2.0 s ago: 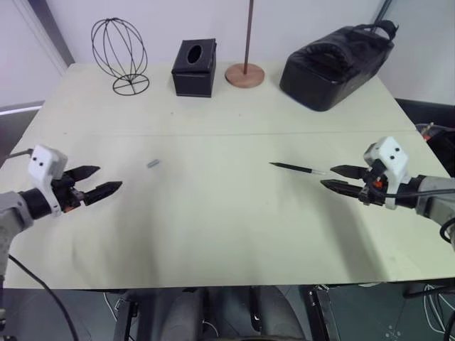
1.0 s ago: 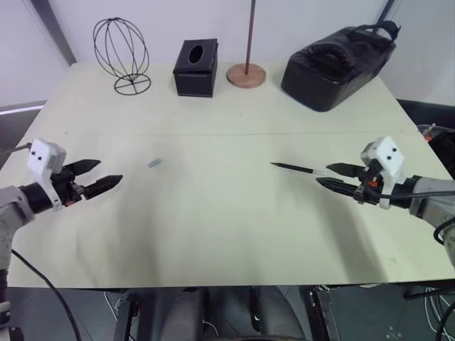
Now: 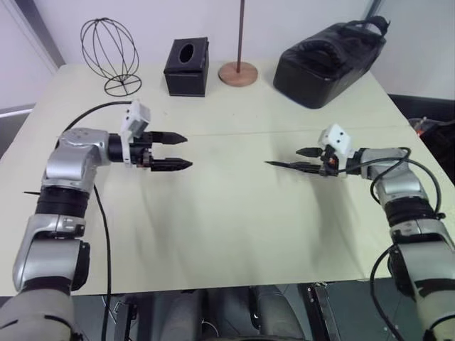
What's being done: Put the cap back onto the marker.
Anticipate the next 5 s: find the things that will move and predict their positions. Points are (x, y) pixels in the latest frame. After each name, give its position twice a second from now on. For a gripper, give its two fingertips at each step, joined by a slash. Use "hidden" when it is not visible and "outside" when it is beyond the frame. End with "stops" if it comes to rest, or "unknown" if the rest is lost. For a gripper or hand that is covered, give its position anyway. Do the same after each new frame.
black marker: (298, 168) (298, 168) (298, 168) (294, 169) (279, 165) (260, 160) (254, 158) (258, 158) (266, 157) (277, 159) (277, 165)
translucent gray marker cap: hidden (154, 163) (154, 163) (154, 163) (154, 163) (154, 163) (153, 163) (153, 163) (154, 161) (171, 155) (204, 151)
left gripper: (188, 140)/(193, 164) (186, 151)/(192, 174) (184, 151)/(193, 175) (183, 153)/(193, 175) (165, 154)/(177, 174) (143, 153)/(158, 170) (141, 154)/(154, 168) (151, 158)/(157, 165) (157, 158)/(160, 162) (174, 153)/(176, 157) (208, 149)/(208, 154)
right gripper: (295, 152)/(288, 165) (279, 157)/(274, 169) (282, 161)/(277, 173) (281, 164)/(279, 168) (267, 159)/(265, 164) (251, 153)/(248, 159) (246, 150)/(243, 156) (250, 150)/(247, 156) (258, 149)/(254, 155) (266, 153)/(264, 158) (263, 162)/(263, 167)

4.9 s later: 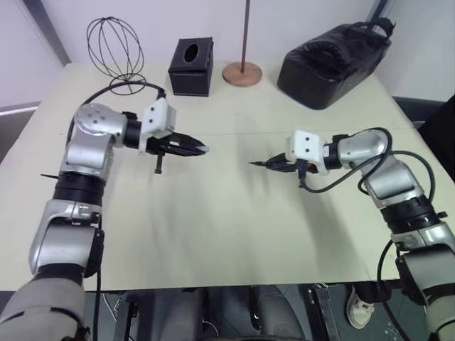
black marker: (279, 166) (268, 163) (259, 163) (258, 163) (259, 163) (259, 162) (259, 162) (261, 162) (262, 161) (269, 163) (283, 169)
translucent gray marker cap: (203, 148) (210, 161) (220, 160) (222, 157) (218, 160) (223, 159) (229, 159) (232, 159) (235, 159) (242, 161) (257, 164)
left gripper: (206, 147)/(206, 152) (214, 158)/(214, 164) (223, 158)/(223, 163) (225, 155)/(225, 161) (221, 158)/(221, 165) (226, 157)/(226, 164) (232, 157)/(232, 163) (236, 157)/(236, 163) (239, 156)/(239, 163) (235, 151)/(236, 162) (223, 137)/(225, 160)
right gripper: (265, 162)/(265, 167) (255, 161)/(255, 166) (245, 160)/(245, 166) (244, 160)/(244, 165) (246, 159)/(245, 165) (245, 159)/(245, 164) (245, 159)/(245, 165) (247, 159)/(247, 164) (249, 159)/(249, 164) (255, 160)/(255, 165) (269, 165)/(269, 169)

